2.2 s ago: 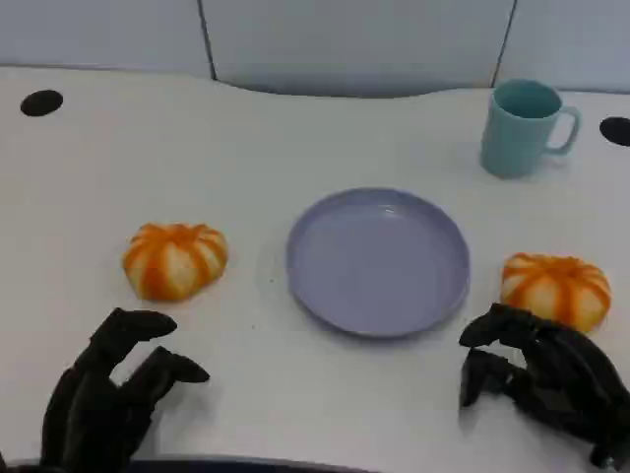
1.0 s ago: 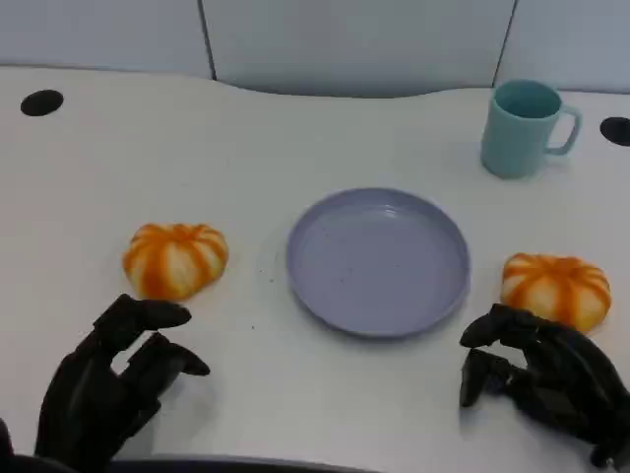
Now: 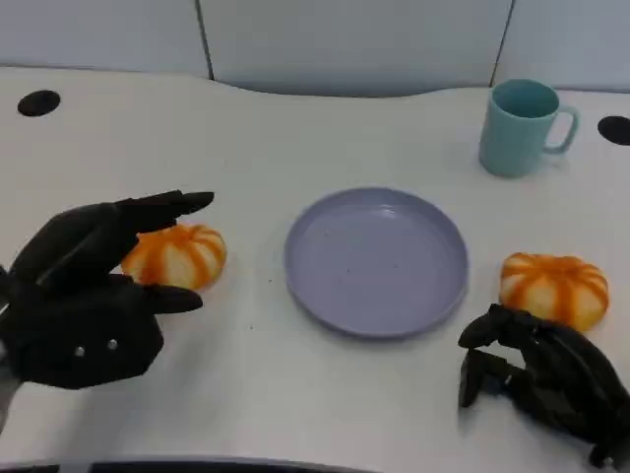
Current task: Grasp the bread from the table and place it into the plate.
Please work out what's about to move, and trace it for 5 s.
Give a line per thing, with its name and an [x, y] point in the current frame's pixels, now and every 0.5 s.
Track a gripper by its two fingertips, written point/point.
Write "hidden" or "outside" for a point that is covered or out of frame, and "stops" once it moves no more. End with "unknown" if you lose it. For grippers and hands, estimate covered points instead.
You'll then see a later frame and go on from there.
orange striped bread bun: [175, 261] [175, 261] [175, 261] [176, 262] [179, 263] [182, 265] [184, 269] [183, 264] [206, 240] [260, 216] [314, 191]
left gripper: [201, 302]/[212, 198] [188, 290]/[200, 181] [182, 297]/[191, 195] [185, 305]/[191, 208] [191, 316]/[195, 221] [192, 319]/[198, 233] [187, 316]/[200, 244] [183, 308]/[196, 243] [203, 286]/[213, 224] [252, 263]/[265, 203] [301, 239]/[317, 182]
right gripper: [465, 405]/[461, 343] [467, 406]/[463, 344] [469, 407]/[465, 346] [472, 409]/[468, 348] [475, 412]/[471, 350] [478, 415]/[474, 352] [480, 416]/[476, 354] [480, 416]/[477, 354] [478, 415]/[475, 353] [476, 413]/[472, 350] [474, 411]/[468, 346]

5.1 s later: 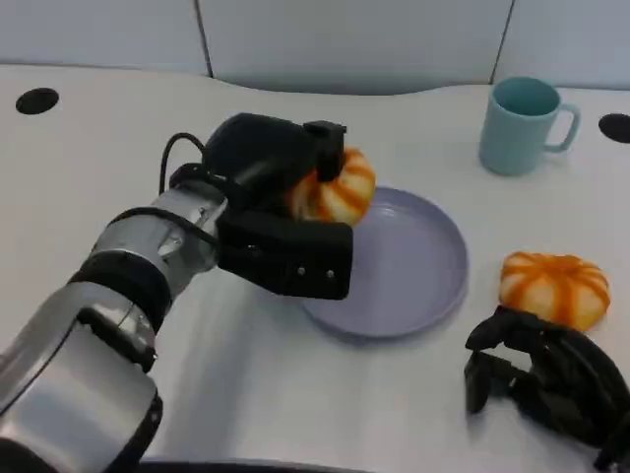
orange striped bread bun: [325, 186] [364, 211] [376, 224] [397, 256] [408, 277] stops
left gripper: [311, 235]/[328, 177] [347, 258]/[368, 197] [358, 270]/[382, 212] [356, 276]/[387, 208] [356, 278]/[390, 201] [362, 248]/[378, 160] [333, 232]/[341, 144] [291, 254]/[287, 187] [259, 290]/[245, 239] [241, 335]/[225, 286] [223, 380]/[205, 333]
right gripper: [474, 411]/[468, 346] [469, 411]/[464, 347] [467, 410]/[462, 346] stops

